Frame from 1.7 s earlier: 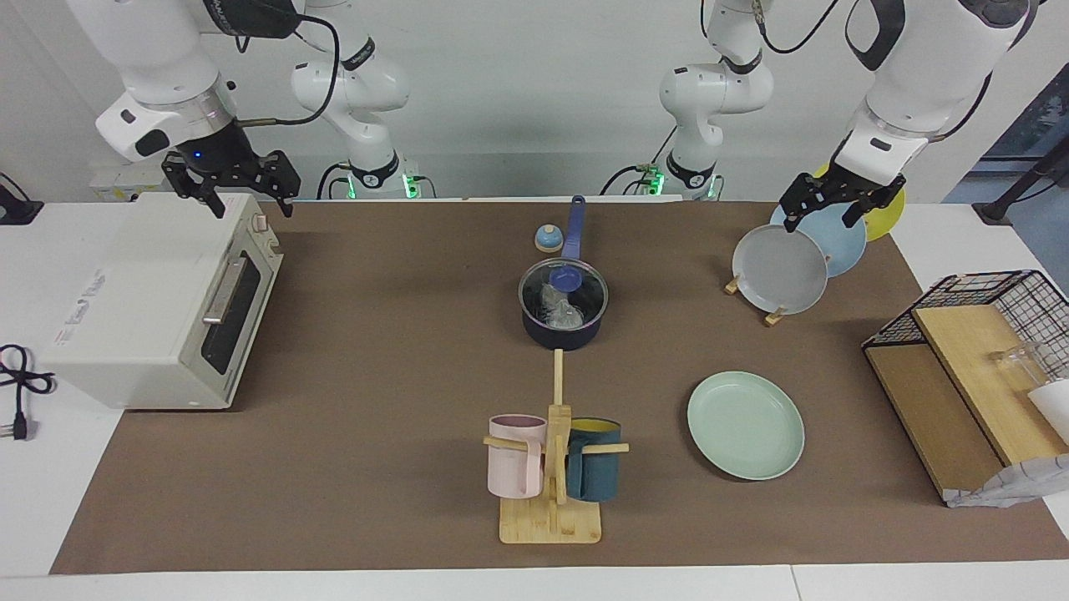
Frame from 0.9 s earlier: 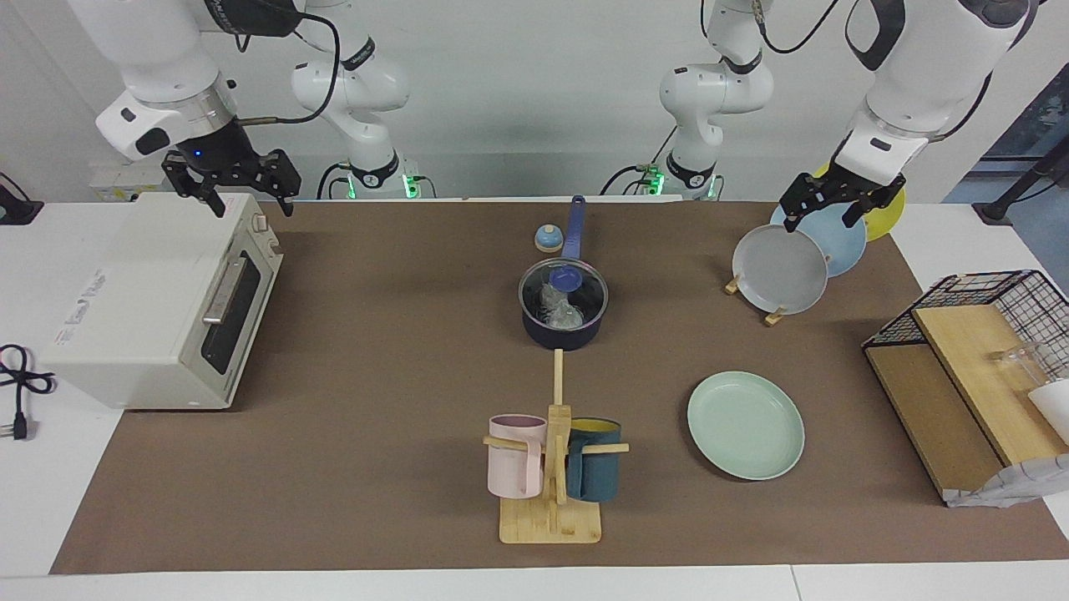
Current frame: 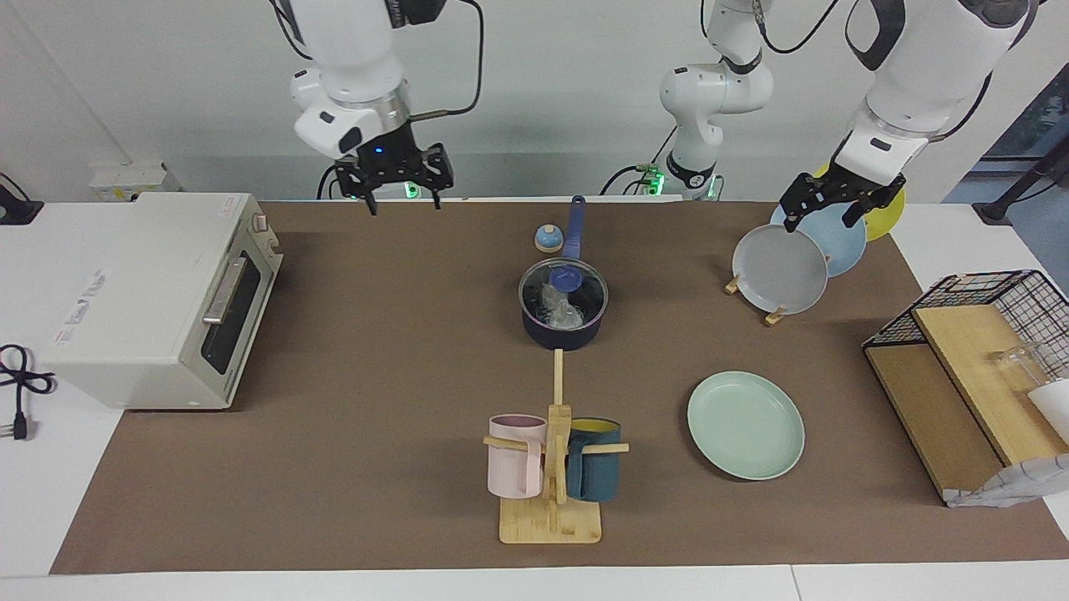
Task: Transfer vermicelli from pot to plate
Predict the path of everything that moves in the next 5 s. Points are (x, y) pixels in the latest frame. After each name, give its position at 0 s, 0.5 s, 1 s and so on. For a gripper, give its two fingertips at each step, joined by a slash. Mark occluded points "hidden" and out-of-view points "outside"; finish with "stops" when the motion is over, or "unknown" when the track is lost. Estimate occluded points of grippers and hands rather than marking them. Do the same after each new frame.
glass lid with blue knob: (563, 292) (563, 292) (563, 292) (563, 292) (563, 292) (563, 291) (527, 301) (446, 324) (361, 347) stops
robot's right gripper: (397, 212)/(455, 207) (538, 245)/(588, 241) (545, 270)/(591, 266) (543, 278)/(588, 276) (546, 283)/(582, 281) (549, 283)/(580, 282) (536, 281)/(568, 279) (410, 321)/(445, 313) (339, 338)/(373, 328) (334, 349)/(367, 340) (325, 344)/(369, 332)

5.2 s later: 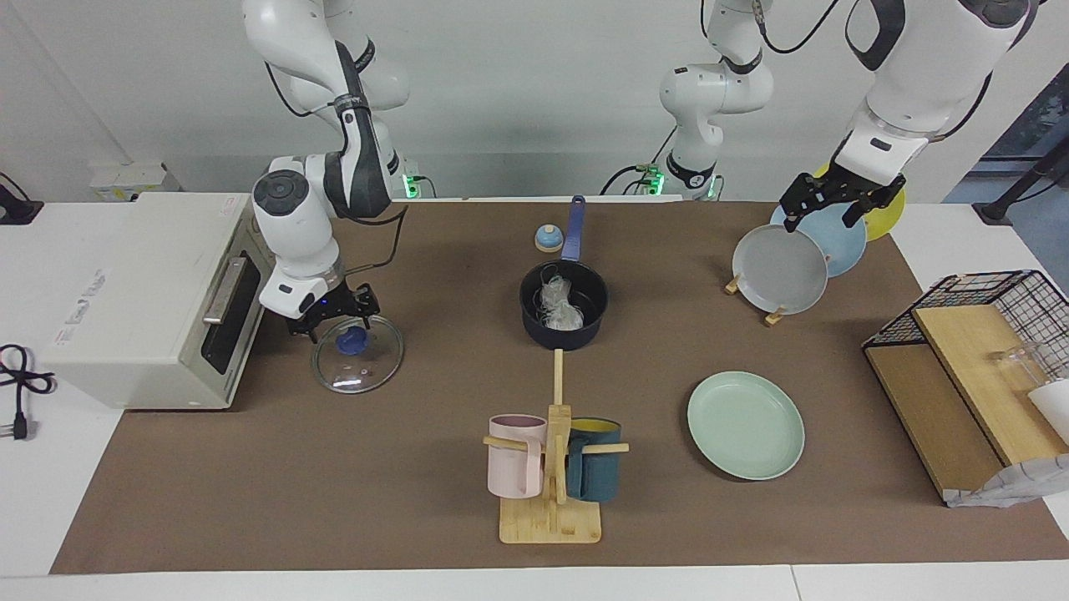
white vermicelli bundle: (561, 305) (561, 305) (561, 305) (561, 305) (561, 305) (561, 305) (561, 308) (566, 301) (643, 285) (737, 320) (739, 394)
robot's left gripper: (792, 228)/(847, 222) (778, 230)/(832, 224) (629, 248)/(680, 244) (558, 280)/(604, 276) (544, 290)/(587, 286) (538, 299)/(578, 296) (550, 303)/(561, 302) (564, 276)/(571, 276) (666, 264)/(674, 263) (753, 331)/(760, 331) (733, 385)/(740, 385)
robot's right gripper: (312, 333)/(361, 320) (259, 271)/(316, 263) (260, 221)/(320, 217) (239, 217)/(298, 215) (241, 211)/(300, 208) (236, 218)/(296, 216) (237, 212)/(295, 213) (226, 215)/(286, 214) (216, 212)/(277, 211) stops

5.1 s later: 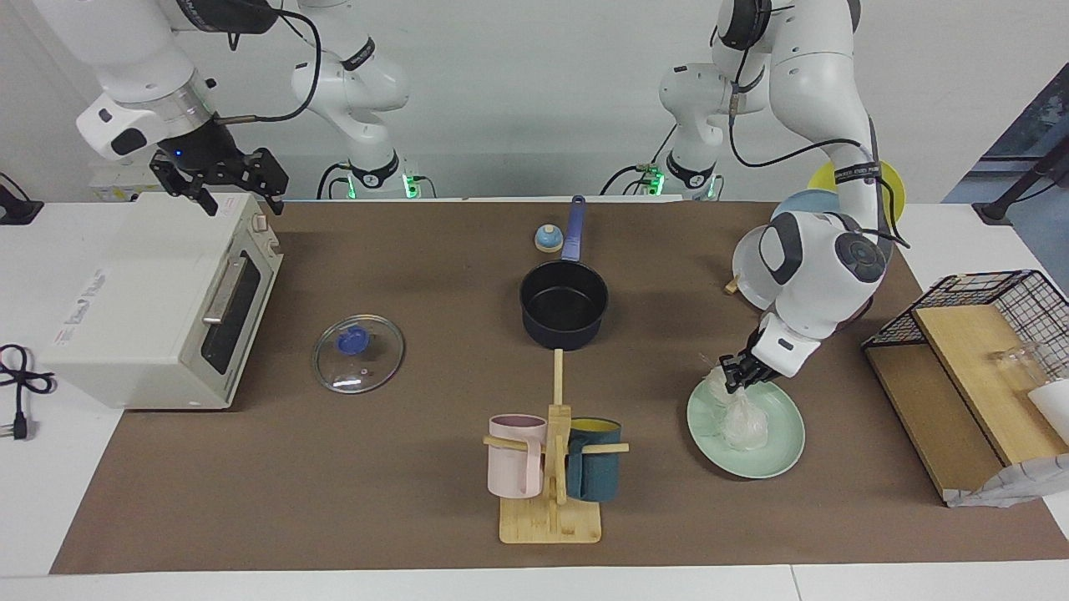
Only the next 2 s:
robot's left gripper: (733, 390)/(739, 390) (737, 396)/(745, 396) (732, 387)/(777, 387) (777, 328)/(829, 325) (795, 234)/(850, 231)

